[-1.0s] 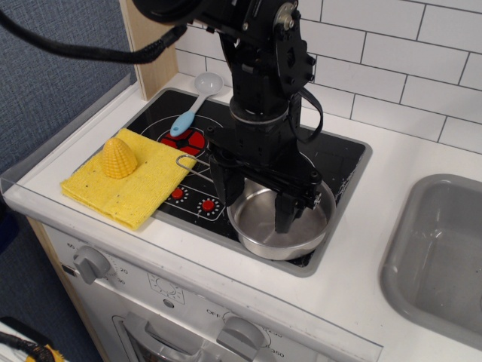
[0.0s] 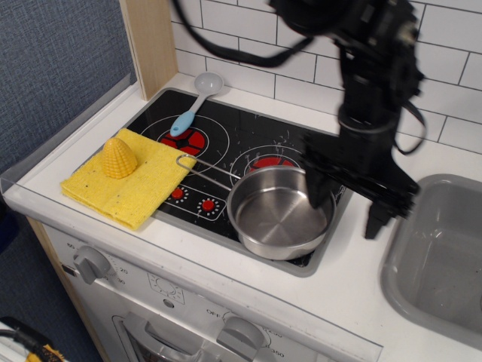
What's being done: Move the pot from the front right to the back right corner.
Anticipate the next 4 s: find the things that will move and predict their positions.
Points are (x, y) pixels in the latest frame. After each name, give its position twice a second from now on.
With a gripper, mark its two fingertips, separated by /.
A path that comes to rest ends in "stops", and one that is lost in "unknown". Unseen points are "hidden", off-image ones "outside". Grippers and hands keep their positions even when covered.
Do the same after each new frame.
steel pot with wire handle: (280, 213) (282, 213) (288, 219) (299, 215) (340, 171) (331, 142) (316, 141) (318, 138) (318, 143)
black robot gripper: (316, 207)/(370, 238) (309, 234)/(362, 269) (315, 250)/(340, 277) (330, 245)/(342, 259) (374, 198)/(384, 207) (358, 165)/(366, 176) (337, 161)/(345, 173) (335, 156)/(347, 169) (320, 149)/(355, 170)

